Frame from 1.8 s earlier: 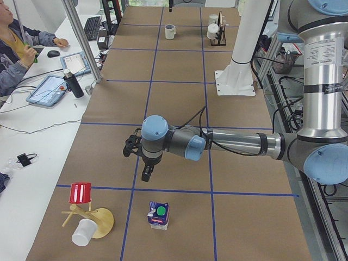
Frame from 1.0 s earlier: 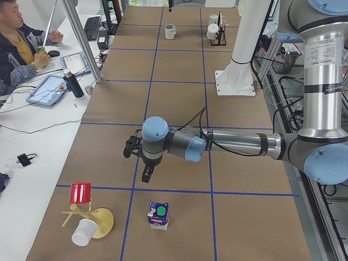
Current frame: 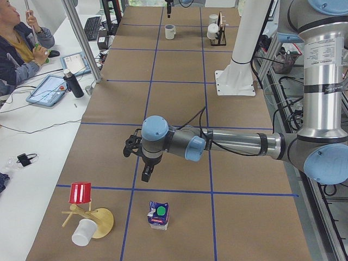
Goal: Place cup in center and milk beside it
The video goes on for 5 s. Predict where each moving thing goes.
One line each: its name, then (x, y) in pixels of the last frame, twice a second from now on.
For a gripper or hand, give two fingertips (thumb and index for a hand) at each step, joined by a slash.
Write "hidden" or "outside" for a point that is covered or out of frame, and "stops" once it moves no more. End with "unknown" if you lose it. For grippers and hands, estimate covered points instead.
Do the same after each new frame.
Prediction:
white mug: (170, 32) (170, 32) (169, 36) (166, 42) (162, 49) (152, 65) (150, 70) (149, 75) stops
left gripper: (145, 181)/(147, 175) (145, 181)/(147, 175) (145, 181)/(147, 174) (144, 180)/(146, 174) (144, 180)/(146, 174) (145, 181)/(147, 175) (143, 190)/(146, 184) (142, 199)/(146, 193) (144, 210)/(148, 203) (149, 222)/(153, 214) (151, 227)/(154, 219)
right gripper: (169, 18)/(169, 16) (167, 24)/(168, 22) (166, 30)/(166, 28) (164, 36)/(165, 35) (161, 44)/(162, 42) (152, 59)/(152, 57) (149, 60)/(151, 57) (146, 61)/(149, 57) (146, 59)/(150, 54) (149, 53)/(153, 48) (150, 51)/(154, 46)
hand on the right: (28, 15)/(29, 11) (25, 22)/(24, 18) (24, 25)/(22, 21) (24, 25)/(22, 22) (24, 25)/(21, 23) (26, 28)/(23, 26) stops

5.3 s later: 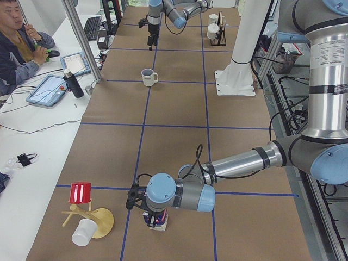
blue and white milk carton: (156, 217) (148, 171) (140, 125) (149, 96) (152, 85) (152, 81) stops
left gripper: (151, 226)/(153, 219) (144, 174)/(145, 168) (137, 124)/(138, 119) (147, 93)/(147, 88) (149, 81)/(149, 76) (148, 78)/(148, 73) (145, 84)/(146, 79) (141, 103)/(142, 98) (136, 123)/(139, 117) (132, 143)/(135, 137) (132, 144)/(135, 137)
right gripper: (150, 50)/(155, 45) (154, 44)/(158, 40) (158, 38)/(161, 34) (167, 25)/(168, 22) (170, 20)/(171, 18) (171, 20)/(172, 17) (170, 20)/(171, 17) (169, 17)/(170, 15) (167, 14)/(168, 12) (166, 11)/(167, 9) (166, 10)/(166, 8)
hand on the right: (28, 28)/(25, 26) (27, 28)/(24, 26) (27, 28)/(24, 26) (27, 28)/(24, 26) (27, 28)/(24, 26) (27, 28)/(25, 26) (30, 19)/(33, 16) outside outside outside outside

